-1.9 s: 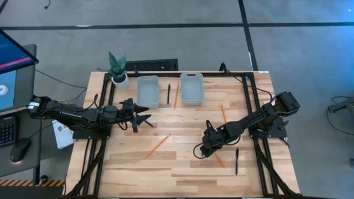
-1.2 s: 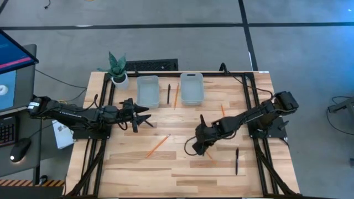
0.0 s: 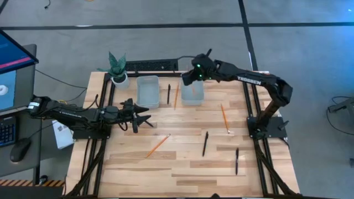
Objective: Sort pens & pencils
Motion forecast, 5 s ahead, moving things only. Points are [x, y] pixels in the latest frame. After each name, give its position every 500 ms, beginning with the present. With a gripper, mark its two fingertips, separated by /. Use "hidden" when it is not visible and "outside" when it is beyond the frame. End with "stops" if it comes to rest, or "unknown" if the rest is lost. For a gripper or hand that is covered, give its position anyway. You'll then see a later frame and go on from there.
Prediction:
orange pencil: [191, 80] [194, 87] [195, 92] stops
robot's right gripper: [188, 75]/[189, 75] [189, 84]/[191, 84] [191, 87]/[193, 85] [194, 88]/[198, 86] [207, 83]/[212, 81] [222, 93]/[229, 88] [226, 109]/[235, 105] [223, 121]/[231, 117] [224, 126]/[232, 123] [225, 128]/[233, 125] [223, 129]/[231, 127]

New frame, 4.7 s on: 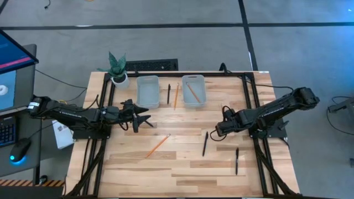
robot's right gripper: [224, 129]/[233, 126] [223, 126]/[232, 124] [220, 119]/[228, 117] [221, 118]/[228, 116] [221, 118]/[228, 117] [222, 120]/[228, 118] [221, 120]/[227, 118] [220, 121]/[225, 119] [221, 121]/[223, 120] [221, 121]/[223, 120] [218, 119]/[220, 119]

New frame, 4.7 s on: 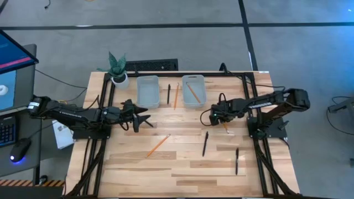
orange pencil: [222, 119] [217, 113] [211, 109] [204, 86] [200, 77] [200, 81] [199, 85] [197, 88] [195, 92] stops
robot's right gripper: [221, 120]/[223, 120] [219, 118]/[220, 118] [212, 112]/[214, 111] [204, 88]/[205, 86] [199, 75]/[199, 73] [202, 77]/[202, 75] [197, 87]/[196, 85] [196, 90]/[195, 89] stops

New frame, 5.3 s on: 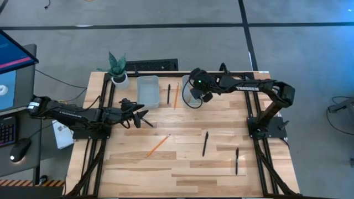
robot's right gripper: [194, 86]/[193, 84] [192, 82]/[193, 79] [199, 100]/[201, 98] [201, 111]/[202, 110] [206, 120]/[210, 117] [218, 129]/[224, 125] [234, 141]/[241, 139] [236, 153]/[243, 153] [236, 160]/[243, 160] [233, 162]/[239, 162] [234, 158]/[237, 158]

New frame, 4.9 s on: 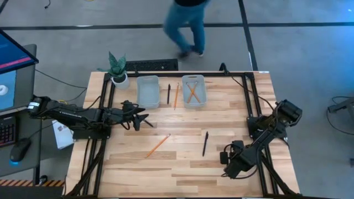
robot's left gripper: [146, 109]/[149, 114] [146, 109]/[149, 114] [146, 109]/[149, 114] [146, 109]/[149, 114] [146, 109]/[149, 114] [146, 110]/[149, 114] [148, 107]/[150, 111] [148, 101]/[149, 105] [161, 96]/[161, 101] [180, 96]/[181, 101] [183, 96]/[184, 100]
robot's right gripper: [234, 159]/[238, 159] [233, 158]/[236, 158] [233, 158]/[236, 158] [233, 155]/[235, 155] [228, 150]/[230, 150] [213, 138]/[215, 138] [191, 121]/[193, 120] [181, 106]/[182, 105] [181, 102]/[182, 101] stops

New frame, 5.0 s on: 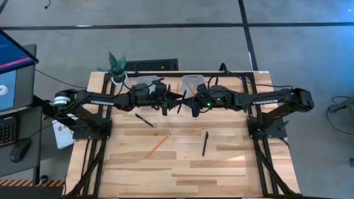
black pen: [181, 102] [181, 103] [181, 103] [181, 103] [181, 104] [181, 105] [181, 105] [181, 105] [181, 105] [179, 102] [168, 95]
robot's left gripper: [183, 96]/[184, 100] [182, 96]/[183, 101] [183, 95]/[184, 100] [184, 96]/[185, 100] [184, 96]/[185, 100] [184, 97]/[184, 100] [184, 98]/[184, 99] [184, 98]/[184, 99] [184, 98]/[184, 99] [183, 97]/[184, 98] [171, 87]/[172, 88]
robot's right gripper: [181, 102]/[182, 101] [181, 103]/[182, 102] [181, 103]/[182, 102] [181, 103]/[182, 102] [181, 104]/[182, 103] [181, 106]/[181, 104] [181, 106]/[181, 104] [181, 105]/[181, 104] [181, 107]/[182, 104] [184, 109]/[187, 104] [184, 108]/[188, 104]

